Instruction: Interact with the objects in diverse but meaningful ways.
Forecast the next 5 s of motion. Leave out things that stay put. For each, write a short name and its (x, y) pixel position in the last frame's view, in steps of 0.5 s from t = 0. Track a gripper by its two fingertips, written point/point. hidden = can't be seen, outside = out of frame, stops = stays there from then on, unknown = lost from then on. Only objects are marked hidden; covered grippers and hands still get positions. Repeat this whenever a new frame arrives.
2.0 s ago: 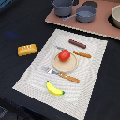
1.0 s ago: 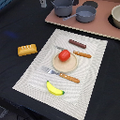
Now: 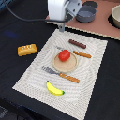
red toy tomato: (64, 55) (64, 55) (64, 55) (64, 55) (64, 55) (64, 55) (64, 55) (64, 55) (66, 54) (70, 51) (70, 43)
gripper: (62, 26)/(70, 15) (63, 38)/(70, 27) (66, 42)/(64, 30) (66, 47)/(59, 35) (66, 51)/(59, 40) (67, 56)/(60, 44) (68, 60)/(61, 48) (67, 61)/(60, 49) (68, 56)/(64, 49) (72, 55)/(67, 48) (75, 47)/(70, 38)

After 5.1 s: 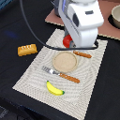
red toy tomato: (70, 41) (55, 42) hidden hidden (14, 75) (15, 75) hidden hidden (15, 75) stops
gripper: (74, 45)/(69, 36) (57, 46)/(54, 35) (36, 62)/(36, 51) (15, 76)/(18, 65) (11, 77)/(15, 67) (12, 80)/(18, 64) (22, 75)/(32, 58) (33, 76)/(46, 59) (40, 81)/(54, 67) (42, 87)/(55, 73) (43, 89)/(56, 75)

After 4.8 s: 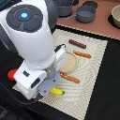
yellow toy banana: (54, 89) (54, 89) (54, 89) (54, 89) (55, 89) (56, 93) (65, 79) (68, 60) (65, 51) (61, 48) (56, 46)
gripper: (42, 89)/(56, 74) (43, 89)/(56, 75) (43, 90)/(57, 77) (44, 90)/(56, 80) (48, 87)/(52, 84) (48, 89)/(52, 87) (54, 76)/(58, 73) (58, 58)/(62, 54) (55, 50)/(57, 46) (53, 47)/(53, 43) (51, 45)/(51, 42)

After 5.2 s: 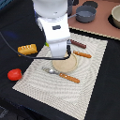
yellow toy banana: (55, 45) (51, 45) (49, 48) (49, 50) (49, 52) (49, 53) stops
gripper: (52, 45)/(50, 42) (50, 48)/(48, 45) (48, 51)/(46, 49) (49, 54)/(46, 51) (48, 56)/(46, 53) (50, 58)/(42, 51) (51, 51)/(40, 42) (55, 41)/(43, 33) (65, 28)/(54, 20) (66, 28)/(62, 17) (68, 31)/(70, 20)

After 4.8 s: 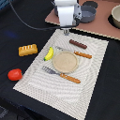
brown toy sausage: (78, 44) (78, 44) (78, 44) (78, 44) (78, 44) (78, 44) (79, 44) (78, 44) (79, 43) (81, 41) (79, 37)
gripper: (67, 30)/(67, 19) (72, 31)/(75, 20) (74, 33)/(82, 22) (72, 39)/(81, 29) (71, 43)/(81, 34) (74, 42)/(85, 34) (74, 43)/(84, 36) (75, 43)/(83, 37) (77, 42)/(79, 41) (81, 38)/(83, 37) (78, 32)/(81, 31)

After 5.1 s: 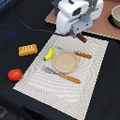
brown toy sausage: (79, 36) (71, 45) (60, 57) (49, 71) (49, 76) (46, 81) (47, 84) (46, 85) stops
gripper: (77, 33)/(79, 32) (68, 42)/(71, 40) (57, 54)/(61, 53) (47, 68)/(51, 66) (48, 72)/(51, 71) (44, 78)/(48, 77) (44, 81)/(49, 80) (41, 85)/(58, 79) (39, 77)/(60, 69) (32, 63)/(53, 56) (26, 57)/(44, 48)

